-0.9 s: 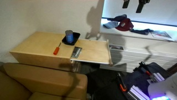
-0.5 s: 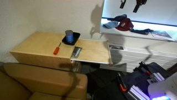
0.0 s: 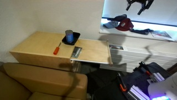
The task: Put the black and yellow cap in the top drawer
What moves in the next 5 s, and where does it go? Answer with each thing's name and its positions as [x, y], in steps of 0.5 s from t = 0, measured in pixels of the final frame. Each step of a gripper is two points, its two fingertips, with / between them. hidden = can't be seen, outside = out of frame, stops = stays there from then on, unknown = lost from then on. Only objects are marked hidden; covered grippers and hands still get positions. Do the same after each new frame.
gripper: [138, 14]/[127, 11] [134, 15]/[124, 12] [130, 18]/[122, 14] [130, 18]/[122, 14] [126, 19]/[121, 14] [125, 19]/[121, 13] [122, 23]/[119, 18] [119, 23]/[116, 17] [121, 21]/[119, 16] [119, 19]/[118, 17] [120, 13]/[120, 13]

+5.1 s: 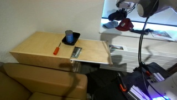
black and yellow cap: [117, 16] [130, 7] [132, 6] [126, 15] [121, 23] [113, 29] [111, 31] [102, 36] [100, 39] [96, 41] [99, 47]
gripper: [121, 12]/[121, 12] outside outside [127, 8]/[126, 8] [120, 16]/[120, 16] [113, 21]/[113, 21] [107, 25]/[107, 25] [98, 31]/[98, 31] [97, 33]/[96, 33] [92, 37]/[92, 37] [93, 47]/[92, 47]

